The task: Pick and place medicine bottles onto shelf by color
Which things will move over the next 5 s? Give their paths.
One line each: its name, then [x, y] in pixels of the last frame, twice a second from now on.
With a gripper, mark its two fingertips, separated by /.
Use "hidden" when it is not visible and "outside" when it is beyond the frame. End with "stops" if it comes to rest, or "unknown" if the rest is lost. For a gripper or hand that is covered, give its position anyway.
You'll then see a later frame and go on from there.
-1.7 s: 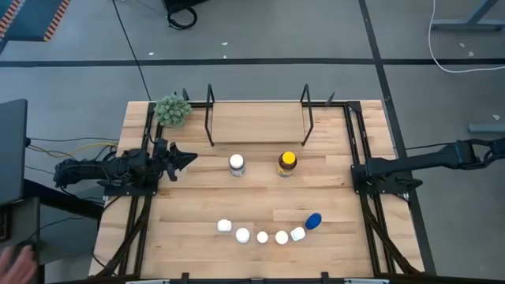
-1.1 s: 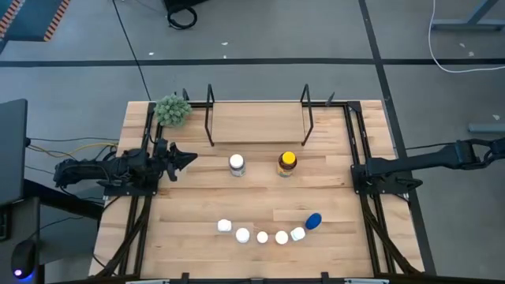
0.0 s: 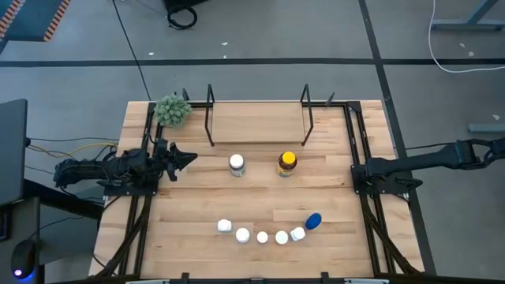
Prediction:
robot's left gripper: [198, 156]/[198, 156] [172, 128]/[172, 129] [198, 108]/[198, 110] [191, 91]/[191, 93] [190, 89]/[190, 91] [202, 108]/[202, 110] [223, 146]/[227, 159] [234, 157]/[242, 171] [233, 153]/[241, 167] [234, 156]/[241, 171] [233, 157]/[238, 167]
robot's right gripper: outside outside outside [431, 18]/[432, 18] [345, 81]/[345, 80] [337, 148]/[337, 147] [336, 180]/[338, 175] [330, 176]/[337, 163] stops

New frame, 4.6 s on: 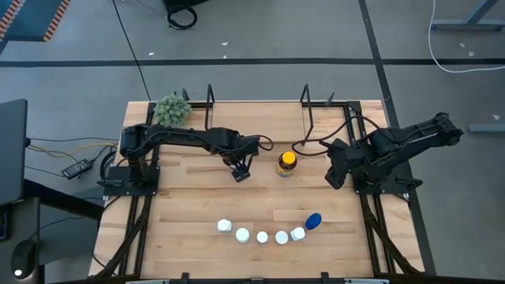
gray bottle with white cap: [237, 165] hidden hidden hidden [225, 102] [225, 102] [225, 102] [225, 101] [225, 103] stops
robot's left gripper: [234, 156]/[241, 170] [234, 154]/[238, 164] [230, 114]/[236, 123] [219, 93]/[227, 101] [224, 96]/[230, 105] [222, 95]/[229, 104] [221, 97]/[228, 106] [222, 93]/[229, 102] [222, 97]/[228, 106] [222, 96]/[229, 106] [219, 96]/[228, 110]
robot's right gripper: [327, 176]/[336, 166] [326, 174]/[335, 164] [324, 174]/[334, 165] [320, 173]/[328, 163] stops

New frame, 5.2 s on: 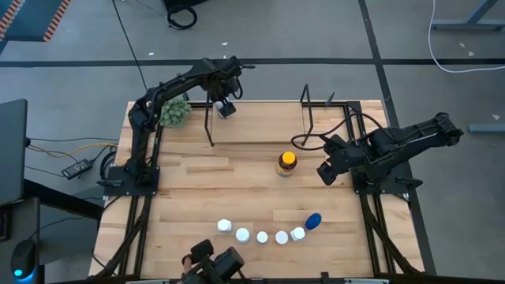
brown bottle with yellow cap: [287, 163] [287, 163] [287, 163] [287, 163] [287, 163] [287, 163] [288, 163] [279, 161] [252, 145] [235, 132] [229, 127]
robot's left gripper: [218, 98]/[227, 111] [222, 98]/[231, 113] [235, 105]/[245, 119] [271, 137]/[278, 152] [287, 148]/[292, 166] [288, 149]/[293, 166] [289, 151]/[294, 167] [288, 154]/[292, 164] [253, 131]/[259, 140] [239, 115]/[247, 124] [228, 115]/[237, 122]
robot's right gripper: [317, 170]/[326, 161] [316, 172]/[326, 163] [317, 176]/[326, 167] [323, 186]/[332, 177] [334, 202]/[341, 191] [336, 204]/[342, 194] [336, 204]/[342, 194] [336, 204]/[342, 194] [332, 198]/[339, 189] stops

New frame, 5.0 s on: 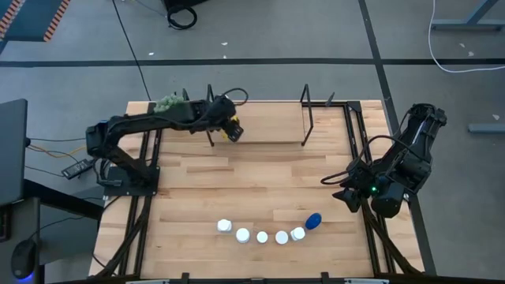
bottle with blue cap: [312, 222] [312, 222] [312, 222] [312, 222] [312, 222] [312, 222] hidden hidden [309, 223] [297, 213] [279, 173]
robot's left gripper: [228, 115]/[237, 122] [221, 115]/[230, 121] [219, 115]/[231, 123] [220, 109]/[234, 120] [232, 130]/[242, 145] [231, 174]/[237, 193] [228, 179]/[235, 199] [225, 186]/[231, 206] [225, 184]/[232, 204] [228, 165]/[239, 181] [232, 141]/[246, 154]
robot's right gripper: [333, 195]/[340, 185] [333, 194]/[340, 185] [331, 192]/[339, 183] [331, 192]/[339, 183] [330, 193]/[336, 182] [324, 225]/[322, 208] [316, 231]/[311, 214] [318, 228]/[313, 213] [318, 229]/[313, 216] [307, 219]/[304, 209] [281, 183]/[282, 173]

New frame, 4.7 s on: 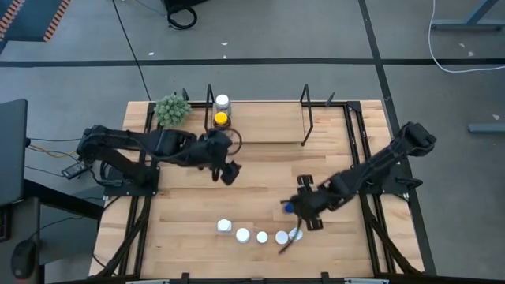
bottle with blue cap: [290, 207] [271, 150] [274, 109] [260, 105] [250, 106] [248, 104] [250, 104] [249, 104] [247, 107] stops
robot's left gripper: [229, 153]/[241, 167] [233, 127]/[246, 140] [231, 83]/[244, 96] [226, 83]/[240, 95] [214, 78]/[228, 90] [212, 77]/[227, 89] [212, 77]/[227, 89] [212, 77]/[227, 89] [211, 79]/[226, 90] stops
robot's right gripper: [296, 210]/[295, 199] [275, 155]/[279, 146] [277, 114]/[283, 108] [261, 109]/[267, 103] [251, 112]/[257, 106] [249, 108]/[255, 103] [250, 105]/[256, 100] [250, 108]/[256, 102] [247, 112]/[254, 105] [243, 109]/[250, 104] [241, 107]/[248, 102]

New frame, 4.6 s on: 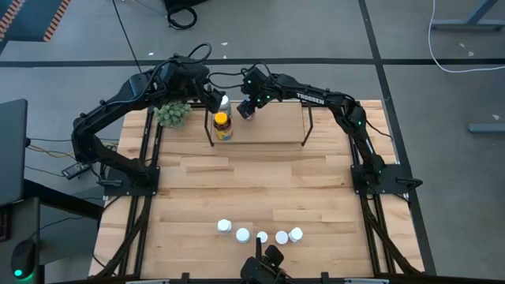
white square bottle: [224, 226] [224, 226] [224, 226] [224, 226] [224, 226] [224, 226] [224, 226] [224, 226] [226, 222] [231, 212] [244, 174]
robot's left gripper: [210, 81]/[225, 92] [210, 81]/[225, 93] [209, 83]/[223, 95] [212, 103]/[223, 118] [219, 155]/[224, 172] [226, 198]/[226, 218] [220, 213]/[216, 233] [227, 218]/[223, 238] [229, 218]/[226, 236] [232, 212]/[232, 221] [248, 167]/[249, 177]
robot's right gripper: [243, 109]/[250, 104] [241, 106]/[248, 102] [239, 101]/[246, 95] [247, 112]/[255, 102] [259, 139]/[264, 127] [266, 150]/[271, 135] [265, 158]/[273, 143] [265, 164]/[275, 150] [266, 169]/[276, 154] stops

